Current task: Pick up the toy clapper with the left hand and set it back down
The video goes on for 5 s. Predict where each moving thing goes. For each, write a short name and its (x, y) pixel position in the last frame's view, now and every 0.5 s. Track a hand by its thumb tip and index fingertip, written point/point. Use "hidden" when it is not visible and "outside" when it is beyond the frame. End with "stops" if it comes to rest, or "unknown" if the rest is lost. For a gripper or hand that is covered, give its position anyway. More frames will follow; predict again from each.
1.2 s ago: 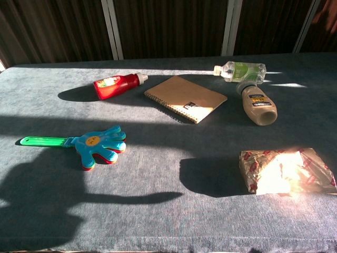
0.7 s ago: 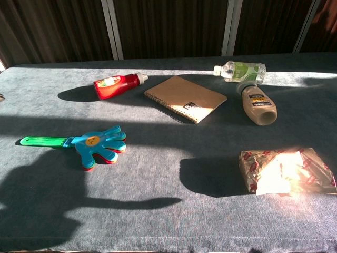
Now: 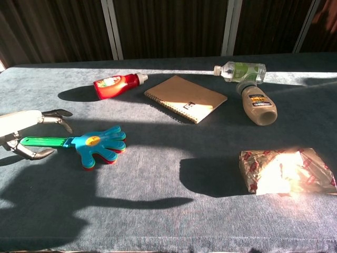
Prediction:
blue hand-shaped toy clapper with green handle: (83, 144) (83, 144) (81, 144) (83, 141) (85, 125) (83, 107) hidden (21, 37) (21, 41) (66, 88) (84, 116)
left robot hand: (54, 150)/(72, 133) (67, 147)/(80, 134) (67, 148)/(75, 138) (66, 143)/(75, 135) (63, 129)/(73, 119) (60, 116)/(71, 105) outside (8, 66)/(17, 58) (11, 64)/(23, 57) (38, 100)/(51, 87) (63, 122)/(73, 113)

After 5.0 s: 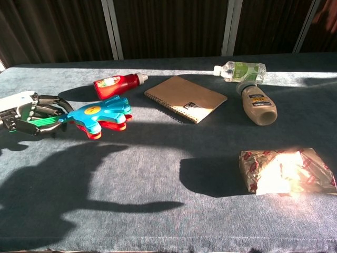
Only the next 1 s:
blue hand-shaped toy clapper with green handle: (84, 116) (91, 143) (91, 144)
left robot hand: (63, 122)/(73, 113) (69, 139)/(86, 112) (12, 136)/(34, 90)

